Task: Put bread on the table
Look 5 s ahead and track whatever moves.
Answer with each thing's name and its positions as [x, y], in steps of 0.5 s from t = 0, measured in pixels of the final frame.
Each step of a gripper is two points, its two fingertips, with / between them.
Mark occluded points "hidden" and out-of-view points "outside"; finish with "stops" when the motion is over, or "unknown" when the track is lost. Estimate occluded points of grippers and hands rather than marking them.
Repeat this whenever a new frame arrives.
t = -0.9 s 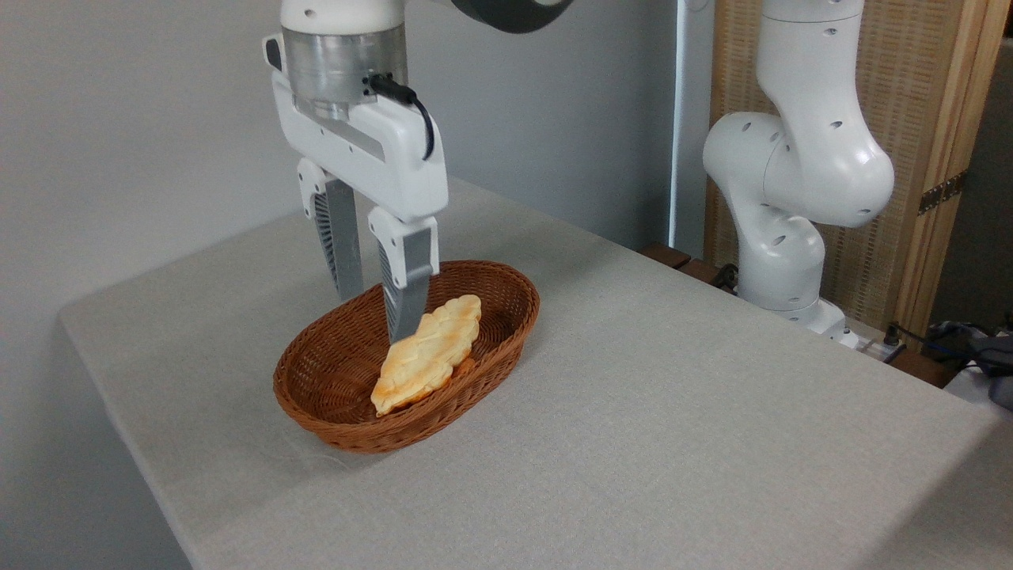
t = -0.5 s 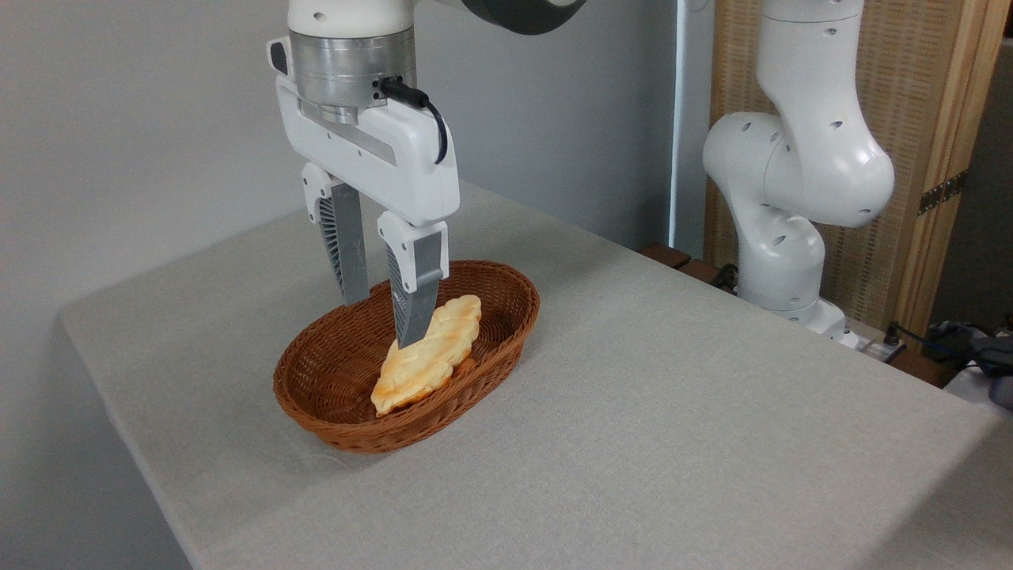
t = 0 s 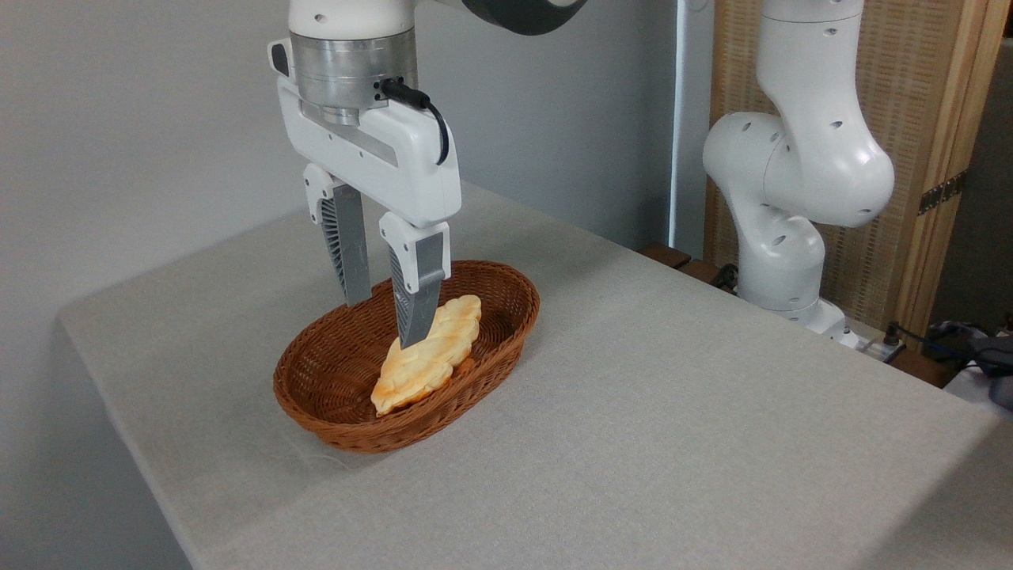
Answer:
robot gripper: [358, 304]/[410, 347] [358, 304]/[410, 347] [371, 303]/[423, 346] [385, 302]/[437, 345] [385, 309]/[438, 350] [378, 331]/[433, 367] [377, 342]/[433, 374] [378, 351]/[433, 378] [378, 359]/[434, 382] [383, 362]/[428, 381] [389, 364]/[421, 378]

